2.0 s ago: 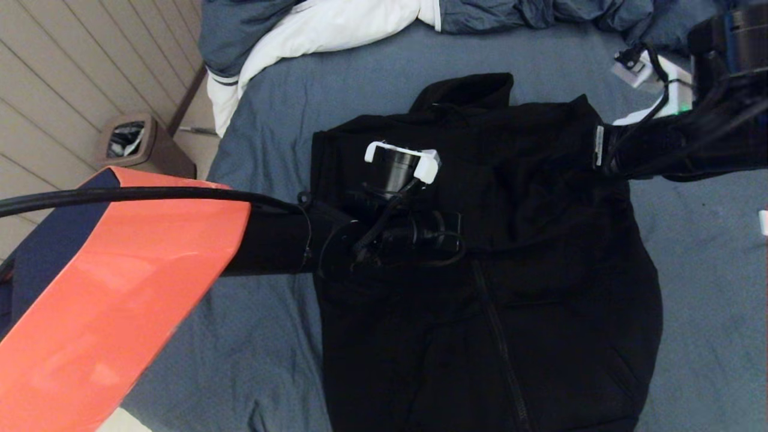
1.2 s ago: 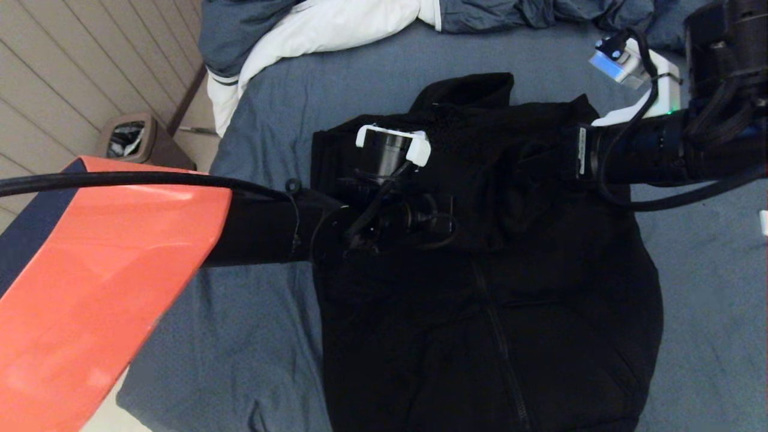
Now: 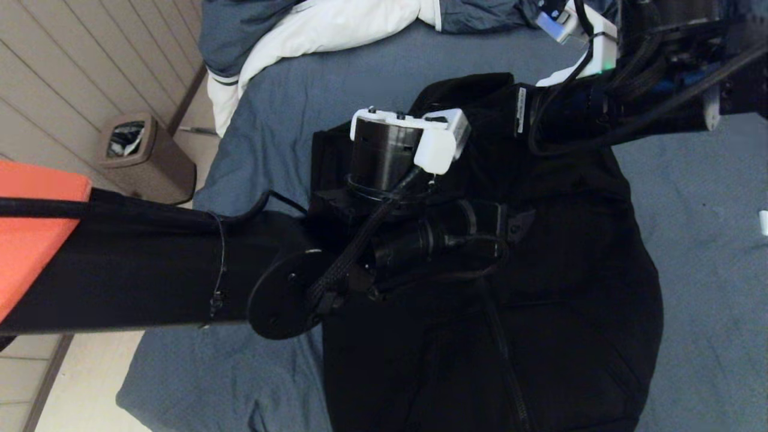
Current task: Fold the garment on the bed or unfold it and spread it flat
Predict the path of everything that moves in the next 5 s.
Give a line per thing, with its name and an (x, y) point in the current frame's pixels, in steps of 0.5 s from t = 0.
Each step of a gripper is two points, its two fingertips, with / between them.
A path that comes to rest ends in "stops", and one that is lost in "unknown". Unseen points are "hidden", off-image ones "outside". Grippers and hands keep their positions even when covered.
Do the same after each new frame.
black zip-up hoodie: (482, 271) (482, 271) (482, 271) (482, 271) (482, 271) (482, 270) (482, 270) (480, 267) (472, 262) (463, 258) (459, 258)
robot's left gripper: (459, 204)/(536, 215) (465, 210)/(542, 225) (443, 199)/(510, 209) (445, 201)/(490, 206) (465, 197)/(468, 198) (451, 178)/(454, 178) (445, 175)/(448, 175) (386, 132)/(389, 132) (252, 86)/(255, 85) (188, 102)/(190, 102) (135, 119)/(139, 118)
robot's right gripper: (482, 124)/(484, 124) (453, 131)/(454, 131) (454, 125)/(456, 126) (457, 124)/(459, 124) (453, 131)/(455, 131) (478, 117)/(480, 117) (494, 104)/(523, 107) (528, 89)/(577, 95) (539, 108)/(596, 113) (527, 132)/(586, 133) (516, 139)/(574, 139)

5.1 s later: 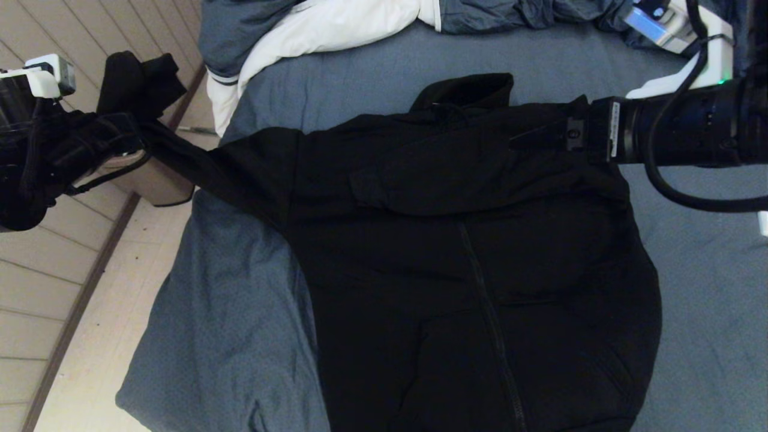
robot's left gripper: (129, 127)/(132, 126) (119, 146)/(141, 141) (76, 136)/(124, 122) (102, 151)/(157, 135) (152, 182)/(201, 166) (138, 175)/(178, 158) (195, 186)/(197, 185) (205, 205)/(206, 204) (200, 196)/(201, 195) (201, 199)/(202, 199) (202, 202)/(203, 201)
robot's right gripper: (514, 141)/(572, 141) (509, 143)/(567, 142) (509, 140)/(568, 140) (512, 140)/(570, 140) (515, 144)/(574, 144) (531, 140)/(577, 140) (537, 159)/(539, 159) (442, 178)/(450, 176) (353, 226)/(387, 207) (350, 196)/(397, 175) (341, 206)/(391, 180)

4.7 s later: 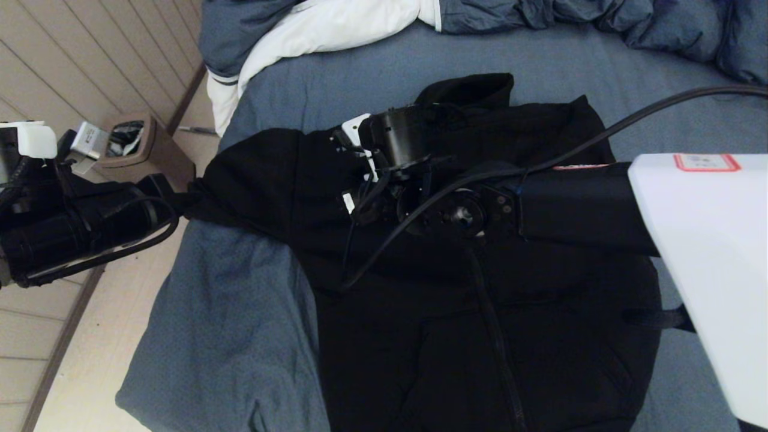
black zip-up hoodie: (464, 264) (464, 264) (464, 264) (464, 264) (464, 264) (464, 264) (465, 263) (469, 261) (474, 258) (477, 257) (481, 256)
robot's left gripper: (201, 200)/(202, 200) (203, 203)/(204, 202) (207, 207)/(208, 206) (211, 209)/(212, 208) (213, 210)/(214, 209) (214, 211)/(214, 210) (217, 214)/(218, 213) (220, 215)/(220, 214) (228, 223)/(229, 223) (235, 226)/(236, 225) (240, 231)/(241, 231)
robot's right gripper: (342, 196)/(392, 174) (344, 207)/(394, 180) (359, 195)/(409, 168) (368, 186)/(407, 166) (391, 172)/(394, 171) (496, 128)/(499, 128) (605, 118)/(608, 117) (669, 128)/(672, 127) (738, 114)/(743, 113) outside outside

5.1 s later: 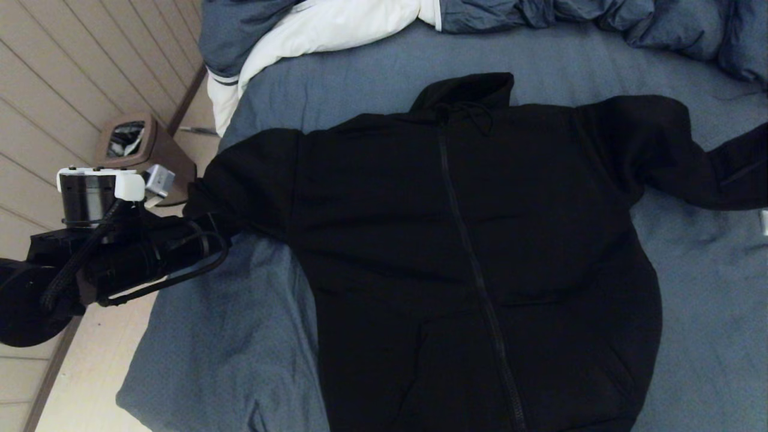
robot's left gripper: (240, 232)/(241, 231) (242, 234)/(243, 233) (243, 235)/(244, 235) (244, 236)/(245, 236) (251, 238)/(252, 237) (301, 251)/(302, 251) (360, 254)/(361, 254) (370, 260)/(372, 260) stops
robot's right gripper: outside outside outside outside (749, 213)/outside (705, 293)/(707, 293) (668, 290)/(670, 290) (609, 277)/(611, 278) (579, 253)/(580, 253) (579, 270)/(580, 271) (616, 289)/(618, 289)

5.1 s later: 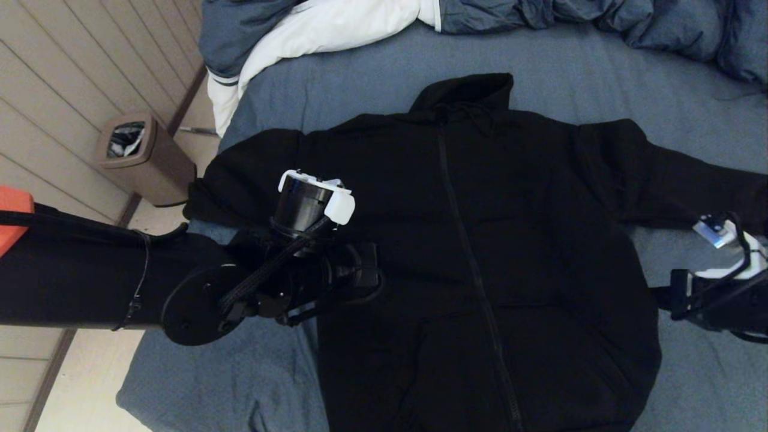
black zip-up hoodie: (479, 258) (479, 258) (477, 257) (474, 255) (468, 253) (461, 248) (454, 241) (456, 242) (467, 251) stops
robot's left gripper: (370, 259)/(371, 259) (371, 252)/(372, 252) (369, 252)/(371, 252) (366, 250)/(367, 250) (365, 244)/(367, 244) (365, 243)/(367, 243) (361, 243)/(362, 242) (358, 243)/(359, 243) (354, 231)/(355, 231) stops
robot's right gripper: (626, 295)/(627, 296) (663, 310)/(664, 310) (644, 351)/(645, 351) (604, 353)/(605, 353) (555, 312)/(556, 312) (511, 277)/(512, 277) (477, 252)/(478, 252) (458, 222)/(459, 222) (487, 194)/(488, 194) (568, 212)/(569, 212) (609, 265)/(611, 265)

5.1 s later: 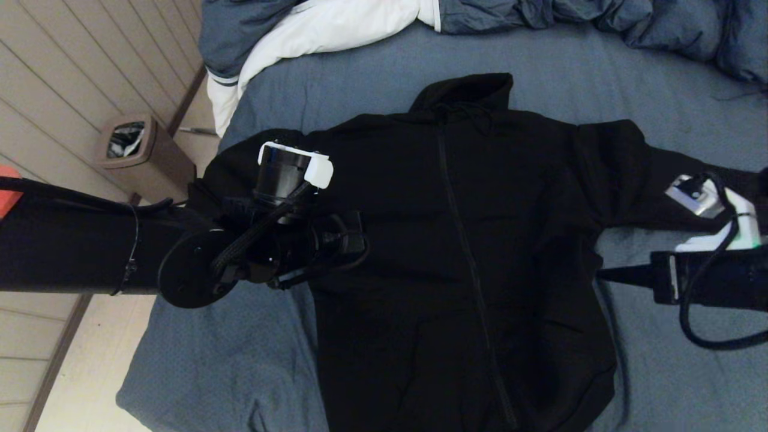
black zip-up hoodie: (468, 252) (465, 251) (460, 247) (451, 237) (450, 236) (450, 236) (450, 236) (450, 236) (450, 236) (451, 236) (464, 246)
robot's right gripper: (602, 274)/(604, 274) (560, 306)/(561, 306) (517, 267)/(518, 267) (460, 234)/(461, 234) (447, 212)/(449, 212) (493, 220)/(494, 220) (506, 277)/(530, 269) (500, 307)/(534, 289) (490, 306)/(510, 294) (503, 291)/(505, 290) (610, 315)/(612, 314)

